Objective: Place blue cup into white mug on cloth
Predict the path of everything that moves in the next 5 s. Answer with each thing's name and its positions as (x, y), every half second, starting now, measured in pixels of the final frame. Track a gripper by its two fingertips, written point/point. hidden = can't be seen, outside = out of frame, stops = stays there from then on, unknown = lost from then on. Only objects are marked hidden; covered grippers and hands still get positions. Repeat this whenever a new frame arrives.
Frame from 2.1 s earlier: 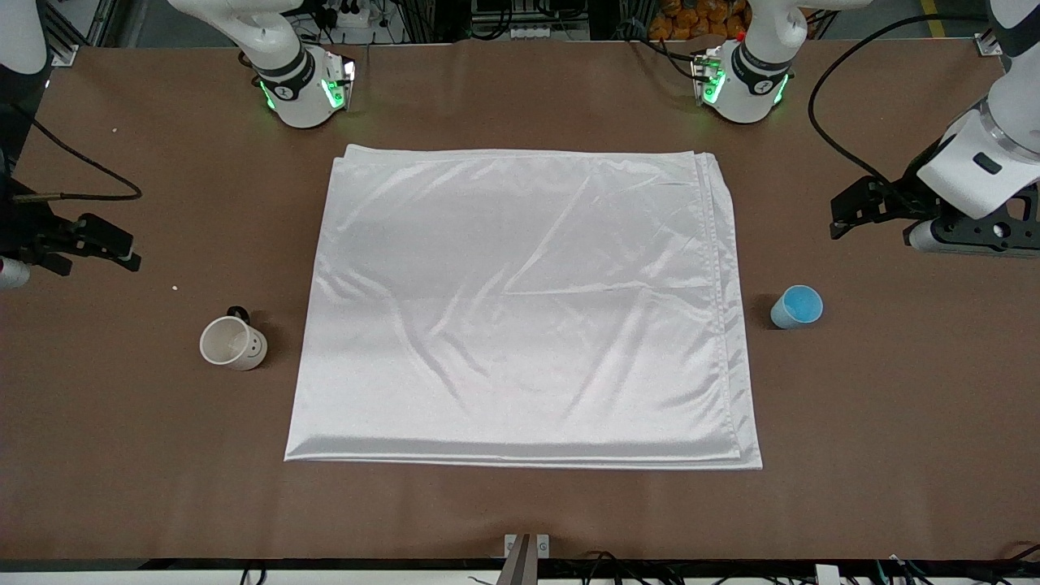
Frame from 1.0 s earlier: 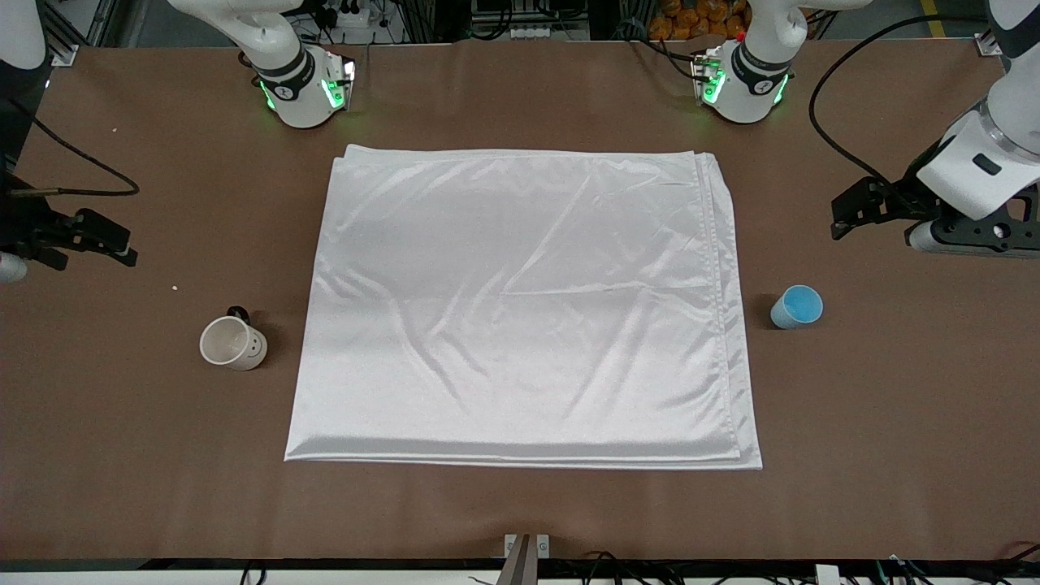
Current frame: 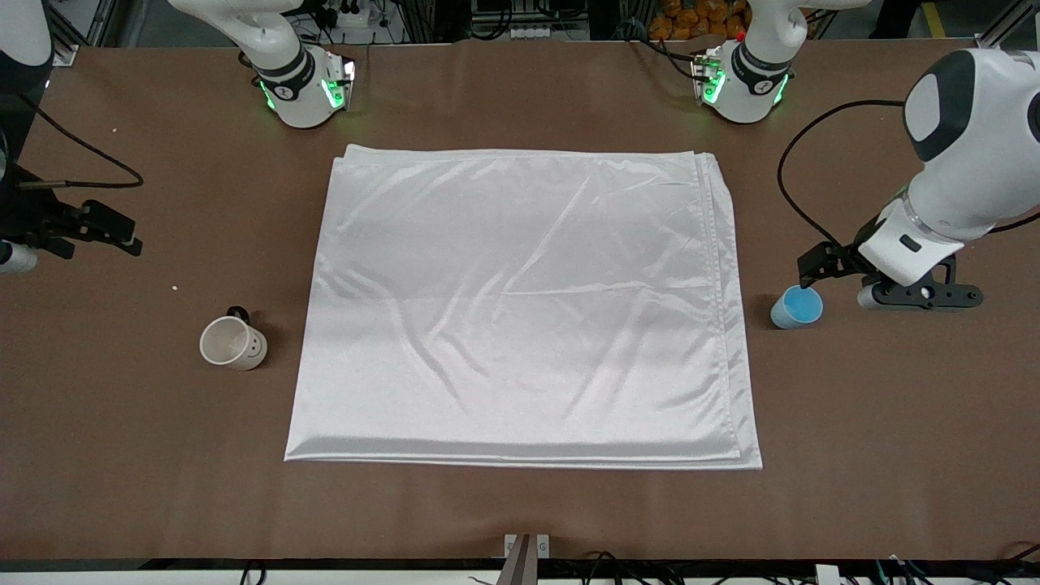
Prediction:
robot's left gripper: (804, 285)/(861, 286) (783, 303)/(835, 304) (782, 313)/(832, 313) (766, 323)/(814, 323) (755, 319)/(799, 319) (750, 315)/(794, 315) (750, 313)/(793, 312) (750, 311)/(791, 310) (757, 309)/(785, 308) (776, 311)/(778, 311) (782, 314)/(784, 314)
robot's right gripper: (74, 252)/(137, 250) (72, 251)/(135, 249) (71, 249)/(132, 248) (72, 249)/(132, 248) (97, 247)/(156, 245) (113, 247)/(170, 245) (138, 245)/(190, 244) (163, 242)/(211, 242) (180, 247)/(226, 247) (193, 261)/(238, 261) (207, 284)/(250, 285)

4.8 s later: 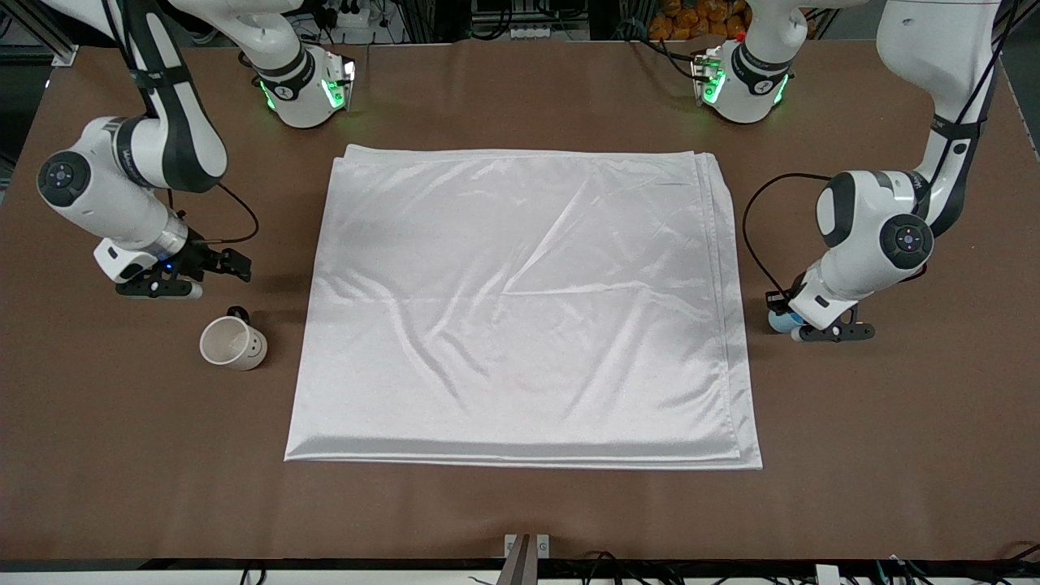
white mug: (234, 341) (234, 341) (234, 341) (232, 343) (231, 344) (229, 346) (233, 352) (261, 353) (396, 327) (499, 304) (526, 297)
blue cup: (793, 314) (808, 327) (837, 341) (838, 331) (839, 321) (840, 310) stops
robot's left gripper: (779, 312)/(780, 312) (796, 323)/(798, 323) (823, 336)/(825, 336) (831, 329)/(833, 329) (833, 310)/(835, 310) stops
robot's right gripper: (201, 277)/(245, 277) (211, 293)/(253, 293) (210, 303)/(251, 302) (213, 306)/(243, 306) (216, 313)/(242, 313) (224, 319)/(233, 319) (218, 328)/(227, 328) (249, 327)/(259, 326) (390, 292)/(400, 292) (491, 273)/(501, 273) (517, 268)/(526, 268)

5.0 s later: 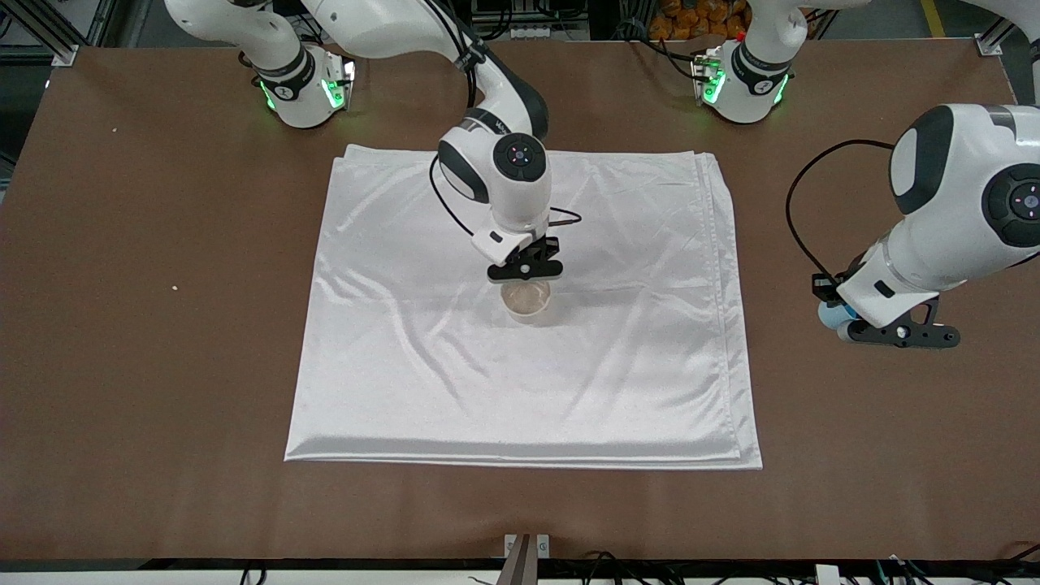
blue cup: (840, 310) (840, 310) (844, 312) (815, 306) (756, 285) (691, 263) (636, 264) (582, 265) (548, 268) (544, 278) (544, 287)
robot's left gripper: (830, 303)/(833, 303) (831, 303)/(833, 303) (833, 304)/(836, 305) (810, 299)/(812, 300) (733, 281)/(736, 281) (644, 253)/(646, 253) (568, 255)/(571, 254) (540, 267)/(542, 266) (529, 272)/(531, 272) (525, 278)/(527, 278) (525, 283)/(527, 282)
robot's right gripper: (517, 268)/(526, 268) (532, 265)/(541, 264) (528, 268)/(543, 266) (510, 262)/(556, 259) (437, 245)/(492, 248) (274, 238)/(338, 238) (137, 247)/(201, 244) (133, 252)/(196, 249) (114, 260)/(177, 260) (85, 268)/(150, 266) (61, 252)/(128, 250)

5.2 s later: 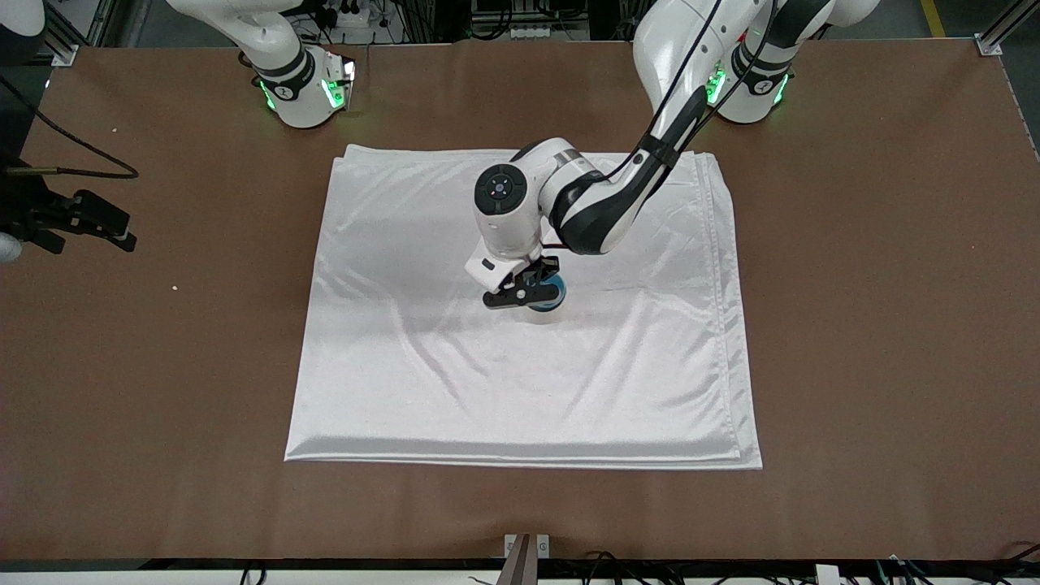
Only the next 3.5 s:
robot's left gripper: (522, 284)/(529, 284) (511, 287)/(536, 283) (561, 269)/(613, 255) (666, 215)/(728, 208) (758, 209)/(822, 210) (793, 216)/(859, 216) (791, 226)/(857, 230) (785, 235)/(849, 239)

